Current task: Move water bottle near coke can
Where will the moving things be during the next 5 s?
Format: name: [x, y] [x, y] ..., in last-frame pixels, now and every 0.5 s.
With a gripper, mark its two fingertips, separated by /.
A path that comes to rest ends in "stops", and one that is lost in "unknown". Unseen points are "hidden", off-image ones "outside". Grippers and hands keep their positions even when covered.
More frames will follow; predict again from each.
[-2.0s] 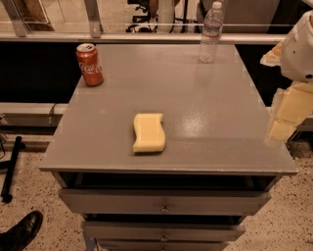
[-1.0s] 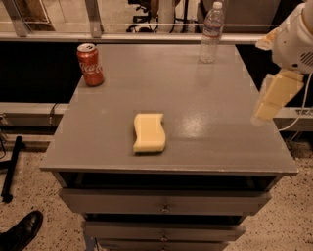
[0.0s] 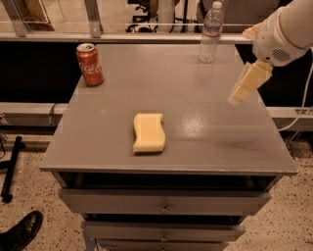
robot gripper: [232, 101]/[243, 34] [222, 90]/[241, 32] [212, 80]/[239, 30] [204, 69]/[239, 27] [200, 56]/[241, 21] [196, 46]/[237, 19] [188, 40]/[231, 18] [192, 33]/[216, 19] [195, 32]/[211, 23] [196, 32]/[206, 25] [192, 34]/[201, 26]

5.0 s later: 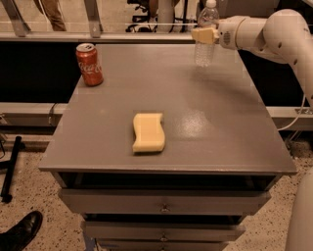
clear plastic water bottle: [206, 35] [186, 35] [155, 36] [140, 44] [125, 50] [114, 53] [108, 54] stops
robot gripper: [192, 34]/[201, 26] [172, 34]/[180, 27] [140, 35]/[149, 27] [124, 43]/[133, 34] [109, 49]/[117, 39] [98, 53]/[106, 42] [92, 55]/[100, 44] [90, 57]/[100, 42] [91, 63]/[107, 36] [95, 67]/[117, 28] [116, 57]/[138, 14]

